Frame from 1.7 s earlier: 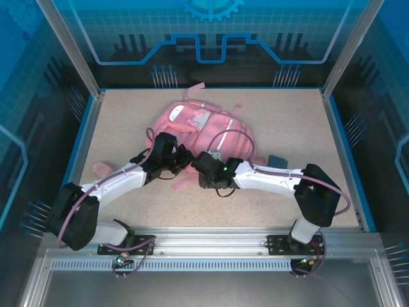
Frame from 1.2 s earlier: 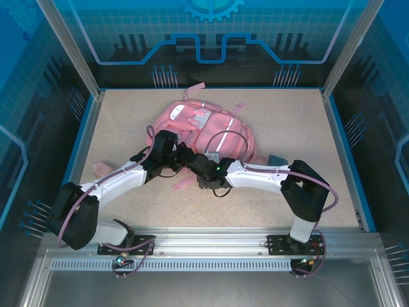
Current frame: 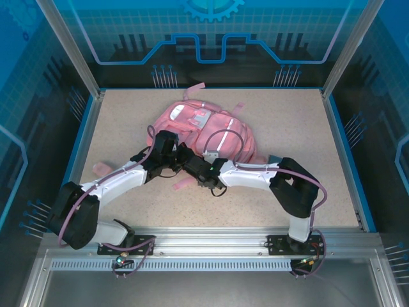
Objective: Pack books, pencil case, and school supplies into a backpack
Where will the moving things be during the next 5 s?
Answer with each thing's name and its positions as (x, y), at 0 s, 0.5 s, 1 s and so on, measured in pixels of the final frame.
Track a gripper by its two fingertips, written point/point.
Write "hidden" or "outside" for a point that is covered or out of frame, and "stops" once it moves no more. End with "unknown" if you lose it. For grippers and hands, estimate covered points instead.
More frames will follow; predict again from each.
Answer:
pink backpack: (200, 136) (200, 135) (199, 135) (200, 135) (200, 134) (201, 134) (201, 134) (200, 135) (198, 135) (194, 137) (192, 138)
robot's left gripper: (196, 153)/(196, 153) (195, 153)/(196, 153) (194, 152)/(194, 152) (194, 152)/(195, 152) (195, 148)/(196, 148) (195, 148)/(195, 148) (195, 147)/(195, 147) (194, 148)/(194, 148) (192, 147)/(192, 147) (181, 144)/(181, 144) (174, 146)/(176, 145)
robot's right gripper: (207, 175)/(214, 175) (207, 176)/(213, 177) (210, 175)/(212, 175) (217, 175)/(217, 175) (204, 177)/(215, 175) (207, 172)/(213, 171) (210, 168)/(212, 168) (225, 173)/(226, 173) (238, 172)/(243, 172) (222, 157)/(237, 159) (213, 140)/(229, 140)

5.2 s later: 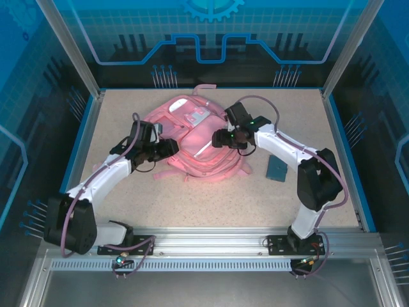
robot's left gripper: (169, 148)/(177, 145) (176, 179)/(185, 178) (183, 180)/(190, 181) (189, 177)/(190, 177) (192, 182)/(192, 182) (204, 184)/(208, 184) (186, 172)/(199, 170) (181, 175)/(192, 169) (185, 175)/(194, 170) (189, 174)/(194, 171) (201, 172)/(204, 170)
robot's right gripper: (217, 141)/(233, 143) (218, 144)/(231, 150) (218, 150)/(230, 156) (219, 167)/(231, 173) (206, 171)/(210, 174) (210, 170)/(218, 176) (215, 176)/(229, 176) (202, 186)/(216, 183) (203, 185)/(211, 182) (201, 188)/(211, 184) (207, 184)/(218, 181)

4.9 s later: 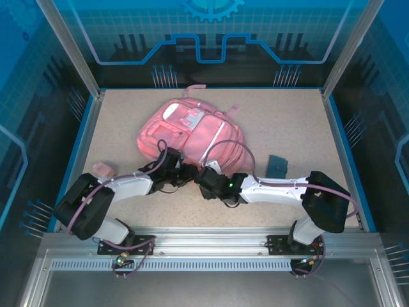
pink backpack: (192, 138) (196, 135) (196, 135) (196, 135) (195, 135) (195, 136) (191, 136) (180, 137) (174, 136) (177, 137) (180, 137)
robot's left gripper: (196, 174)/(200, 171) (205, 168)/(209, 165) (197, 168)/(201, 166) (194, 173)/(198, 171) (196, 173)/(201, 168) (199, 169)/(199, 169) (193, 168)/(193, 168) (157, 166)/(167, 158) (154, 177)/(162, 167) (162, 169)/(164, 166) (163, 168)/(164, 168)
robot's right gripper: (206, 184)/(218, 181) (213, 181)/(223, 179) (212, 179)/(219, 178) (216, 177)/(217, 176) (212, 176)/(213, 176) (216, 176)/(216, 176) (242, 162)/(243, 162) (199, 174)/(199, 174) (175, 174)/(175, 173) (177, 174)/(178, 174) (208, 164)/(208, 164)

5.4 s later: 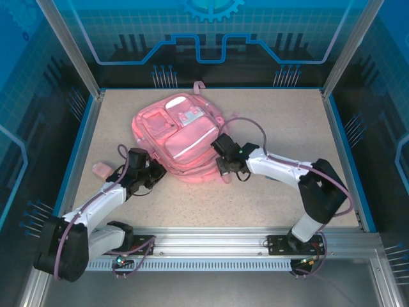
pink backpack: (183, 138) (180, 142) (177, 138) (178, 138) (178, 138) (176, 139) (175, 140) (175, 140) (176, 141) (176, 142) (177, 146)
robot's left gripper: (164, 168)/(164, 168) (145, 166)/(154, 159) (151, 171)/(160, 163) (161, 169)/(161, 169) (159, 169)/(159, 169) (156, 172)/(156, 171) (153, 169)/(164, 163) (175, 153)/(194, 159) (185, 149)/(198, 157) (187, 147)/(188, 148) (184, 150)/(185, 151)
robot's right gripper: (229, 162)/(229, 162) (187, 182)/(187, 182) (171, 178)/(171, 178) (179, 178)/(179, 178) (202, 169)/(203, 169) (222, 149)/(222, 149) (225, 147)/(239, 144) (236, 146)/(257, 145) (239, 145)/(259, 145) (229, 142)/(247, 143) (202, 131)/(213, 130)

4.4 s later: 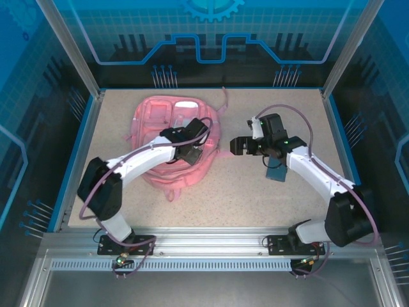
pink backpack: (176, 141) (177, 145) (178, 149) (178, 149) (178, 149) (178, 149) (178, 149) (178, 149) (182, 148) (186, 147) (191, 145)
robot's left gripper: (189, 149)/(190, 150) (184, 150)/(184, 151) (184, 150)/(185, 150) (185, 150)/(185, 151) (185, 150)/(186, 151) (186, 150)/(186, 151) (186, 150)/(187, 151) (187, 149)/(187, 150) (191, 150)/(191, 151) (195, 148)/(196, 149) (206, 143)/(214, 146)
robot's right gripper: (234, 144)/(252, 145) (204, 129)/(215, 128) (203, 140)/(213, 138) (202, 142)/(213, 140) (202, 142)/(210, 140) (208, 144)/(211, 142) (209, 146)/(212, 145) (212, 143)/(213, 143) (218, 143)/(218, 142) (219, 148)/(219, 148) (225, 153)/(225, 153)

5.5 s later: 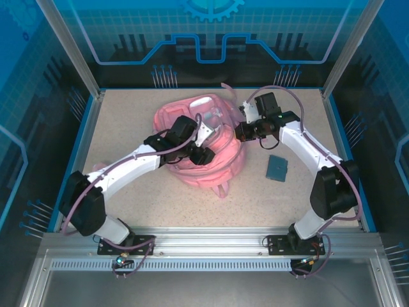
robot's left gripper: (202, 142)/(213, 152) (207, 145)/(207, 145) (208, 144)/(208, 144) (209, 141)/(209, 141) (205, 144)/(205, 144) (194, 140)/(203, 143) (191, 163)/(198, 162) (194, 164)/(200, 162) (193, 164)/(193, 164) (184, 162)/(185, 162) (203, 165)/(203, 165)
robot's right gripper: (237, 133)/(237, 133) (238, 135)/(238, 135) (217, 160)/(217, 160) (221, 152)/(230, 153) (220, 135)/(230, 142) (213, 135)/(217, 139) (209, 136)/(212, 139) (208, 137)/(210, 139) (212, 140)/(213, 141) (225, 136)/(227, 139) (209, 143)/(214, 149)

